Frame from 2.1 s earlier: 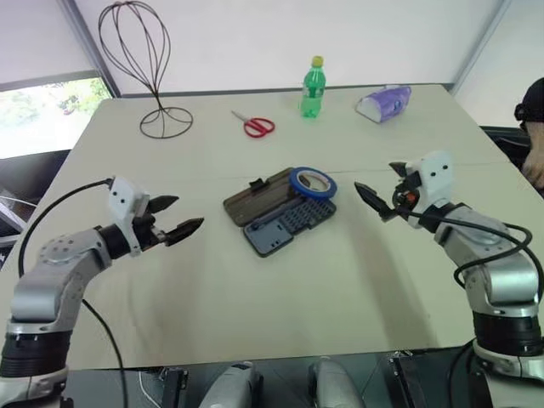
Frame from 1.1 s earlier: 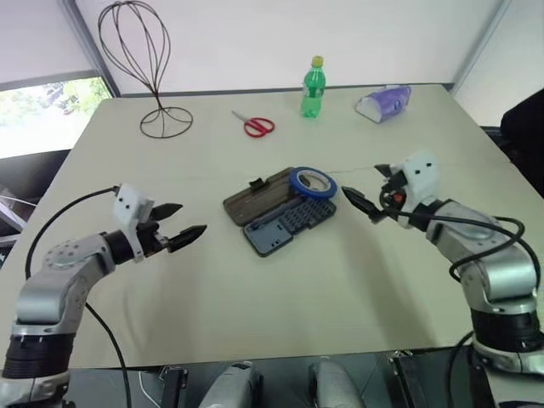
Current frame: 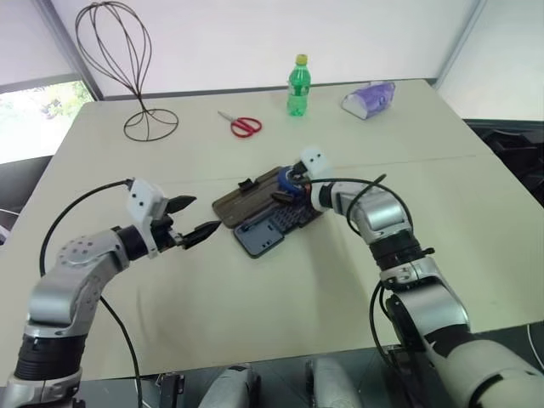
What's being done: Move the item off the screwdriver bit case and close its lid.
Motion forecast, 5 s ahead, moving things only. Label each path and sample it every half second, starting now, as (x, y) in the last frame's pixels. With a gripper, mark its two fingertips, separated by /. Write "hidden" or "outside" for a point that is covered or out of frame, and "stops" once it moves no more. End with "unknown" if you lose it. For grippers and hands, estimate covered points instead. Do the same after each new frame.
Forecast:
blue tape roll: (301, 183) (338, 185) (384, 187) (430, 190) (438, 191) (445, 192) (452, 194) stops
screwdriver bit case with translucent lid: (269, 212) (268, 212) (268, 212) (268, 212) (270, 211) (274, 210) (277, 210) (278, 216) (280, 248) (276, 262) (274, 262)
left gripper: (197, 198)/(222, 222) (213, 199)/(235, 225) (233, 200)/(252, 228) (252, 201)/(269, 231) (245, 194)/(260, 222) (235, 185)/(249, 210) (229, 181)/(239, 200) (237, 195)/(239, 200) (247, 211)/(248, 214) (248, 220)/(249, 223) (248, 203)/(250, 222)
right gripper: (286, 172)/(271, 196) (319, 175)/(309, 197) (359, 176)/(357, 195) (400, 178)/(405, 193) (377, 175)/(369, 193) (347, 171)/(328, 191) (326, 170)/(296, 192) (345, 191)/(315, 212) (366, 225)/(343, 255) (363, 229)/(344, 262) (361, 227)/(342, 259)

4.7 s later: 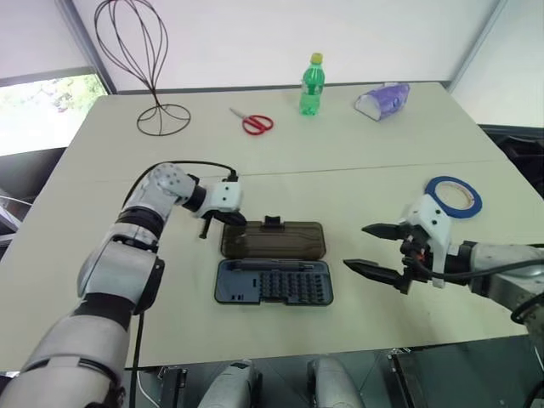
screwdriver bit case with translucent lid: (274, 262) (274, 262) (275, 263) (277, 263) (277, 263) (270, 264) (268, 259) (271, 249) (273, 240) stops
left gripper: (246, 221)/(246, 224) (250, 190)/(252, 221) (247, 229)/(249, 248) (245, 268)/(245, 276) (243, 278)/(243, 281) (238, 275)/(238, 278) (236, 275)/(236, 278) (243, 267)/(243, 269) (254, 244)/(254, 247) (250, 227)/(249, 231) (245, 210)/(243, 215)
right gripper: (361, 229)/(343, 261) (360, 226)/(342, 258) (345, 212)/(327, 242) (329, 198)/(312, 226) (314, 204)/(301, 226) (299, 219)/(295, 231) (295, 218)/(295, 224) (300, 207)/(301, 213) (305, 199)/(305, 208) (308, 185)/(302, 208) (311, 171)/(300, 209)

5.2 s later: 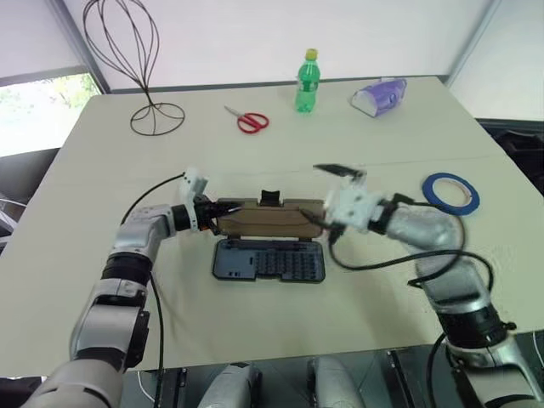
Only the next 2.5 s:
screwdriver bit case with translucent lid: (269, 239) (274, 253) (273, 259) (274, 259) (269, 261) (264, 266)
left gripper: (243, 203)/(241, 209) (248, 179)/(247, 182) (266, 183)/(265, 186) (275, 223)/(273, 226) (272, 237)/(269, 240) (264, 241)/(261, 244)
right gripper: (313, 166)/(298, 209) (321, 212)/(306, 252) (290, 262)/(281, 289) (266, 277)/(264, 282) (261, 279)/(260, 284) (257, 282)/(258, 287)

